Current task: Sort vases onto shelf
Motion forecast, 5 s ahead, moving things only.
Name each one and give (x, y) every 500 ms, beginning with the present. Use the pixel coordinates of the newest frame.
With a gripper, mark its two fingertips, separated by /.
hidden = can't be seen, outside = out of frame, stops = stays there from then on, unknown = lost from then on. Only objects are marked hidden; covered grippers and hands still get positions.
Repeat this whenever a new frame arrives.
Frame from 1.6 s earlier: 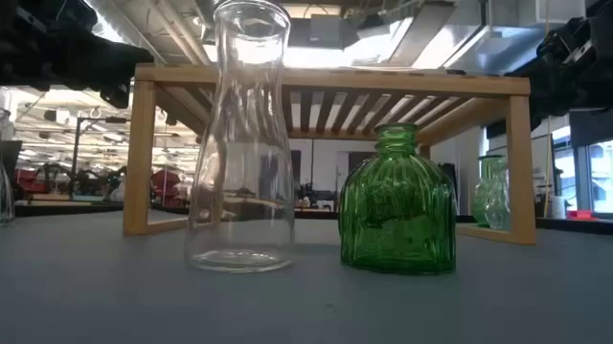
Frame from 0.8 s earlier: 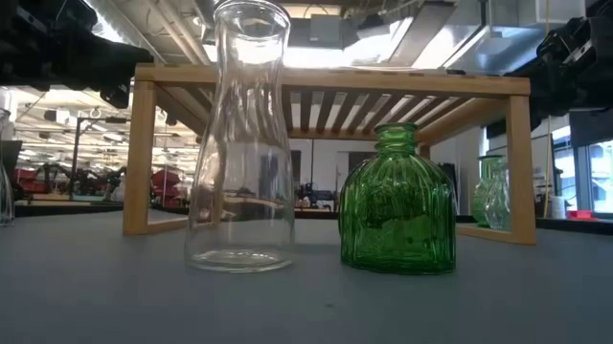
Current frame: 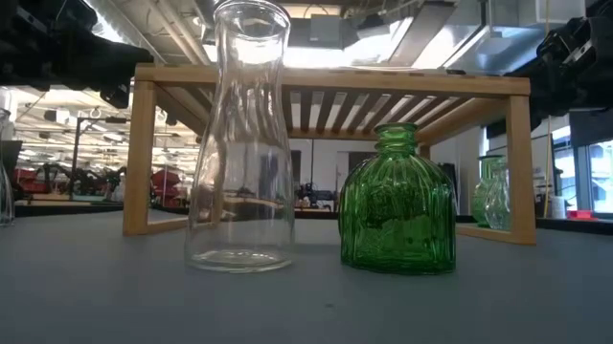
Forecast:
robot's left gripper: (153, 58)/(150, 56) (153, 51)/(150, 48) (154, 31)/(152, 27) (153, 3)/(152, 1) (159, 15)/(159, 13) (164, 24)/(164, 23) stops
robot's right gripper: (480, 85)/(480, 85) (480, 85)/(480, 85) (476, 86)/(476, 86) (474, 83)/(474, 83) (474, 55)/(475, 55) (486, 77)/(499, 80) (495, 102)/(517, 106) (490, 120)/(513, 121) (489, 150)/(512, 149) (489, 168)/(512, 167) (488, 174)/(510, 171)

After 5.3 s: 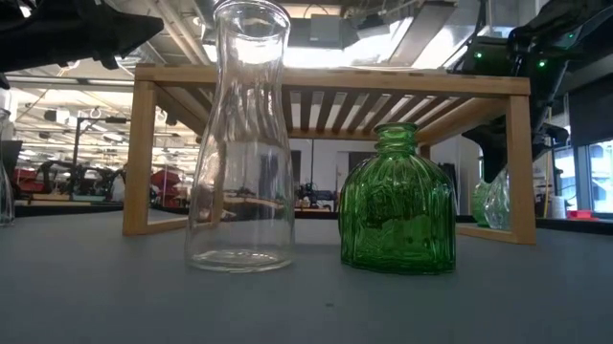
small clear glass vase: (501, 196) (502, 194) (496, 142) (481, 98) (445, 79) (421, 74) (421, 83) stops
robot's right gripper: (489, 174)/(509, 172) (494, 170)/(505, 169) (485, 123)/(495, 123) (469, 81)/(479, 84) (434, 65)/(441, 70) (411, 54)/(416, 58) (412, 64)/(417, 68) (412, 68)/(418, 71) (418, 63)/(424, 66) (414, 66)/(420, 69) (414, 67)/(420, 70)

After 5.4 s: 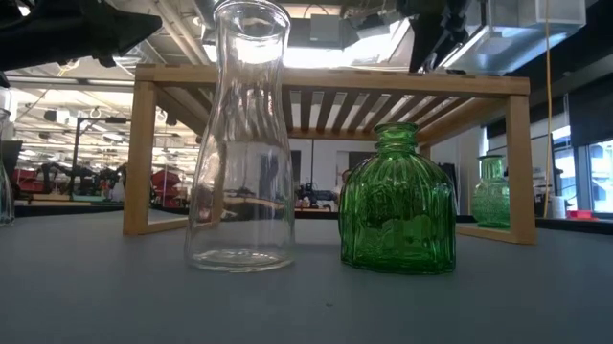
robot's right gripper: (414, 65)/(423, 69) (431, 35)/(441, 44) (467, 27)/(481, 34) (477, 37)/(494, 39) (481, 72)/(499, 71) (499, 71)/(515, 78) (506, 63)/(522, 69) (489, 101)/(509, 99) (486, 128)/(506, 125) (485, 139)/(505, 137) (483, 143)/(505, 140)

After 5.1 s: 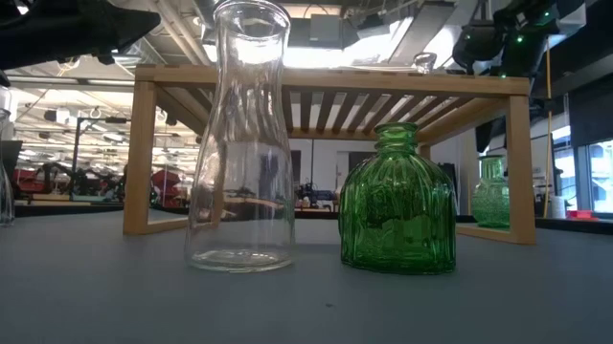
round light green vase: (492, 193) (492, 193) (492, 193) (492, 193) (493, 190) (497, 178) (503, 154) (512, 113) (522, 72) (502, 35) (452, 18)
robot's right gripper: (482, 144)/(507, 141) (471, 143)/(503, 141) (472, 153)/(505, 148) (472, 168)/(505, 164) (479, 167)/(499, 164) (484, 164)/(500, 160) (492, 120)/(507, 123) (503, 69)/(512, 76) (506, 35)/(511, 50) outside/(497, 18) outside

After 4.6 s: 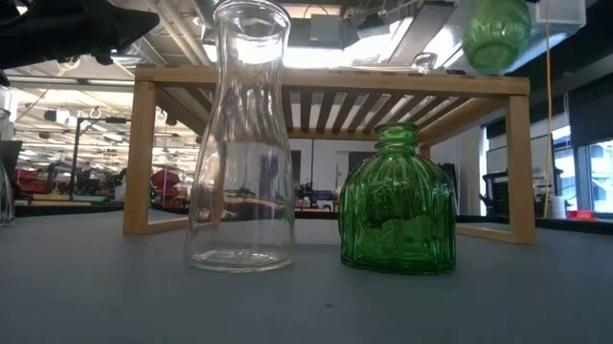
round light green vase: (497, 27) (441, 16) (402, 32) (385, 54) (383, 70) (382, 78) stops
robot's right gripper: outside/(488, 3) outside outside (375, 18)/(379, 26) (372, 40)/(376, 46) (370, 54)/(374, 58) (370, 54)/(374, 58) (371, 49)/(376, 56) (388, 3)/(392, 18) outside outside

